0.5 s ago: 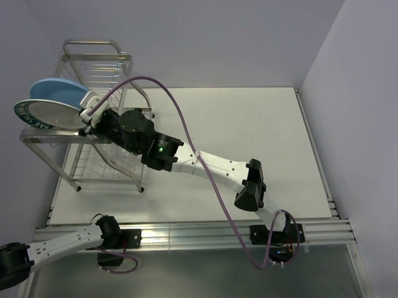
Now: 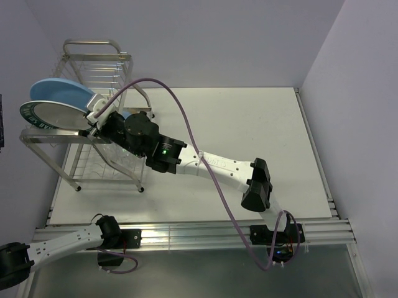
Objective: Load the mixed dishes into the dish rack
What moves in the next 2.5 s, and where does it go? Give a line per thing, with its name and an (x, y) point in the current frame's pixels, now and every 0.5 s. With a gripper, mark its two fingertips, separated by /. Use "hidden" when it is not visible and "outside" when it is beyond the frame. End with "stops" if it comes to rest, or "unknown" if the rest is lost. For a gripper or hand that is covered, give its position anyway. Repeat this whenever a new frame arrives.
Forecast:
white plate with green lettered rim: (57, 117) (63, 113) stops
robot's left gripper: outside outside/(1, 92) outside/(1, 92) (15, 102)/(28, 96) (124, 131)/(143, 133) (158, 175)/(167, 178)
robot's right gripper: (87, 113)/(87, 113) (90, 113)/(93, 109) (89, 113)/(99, 100) (98, 121)/(115, 104) (178, 154)/(201, 147) (208, 195)/(226, 191)

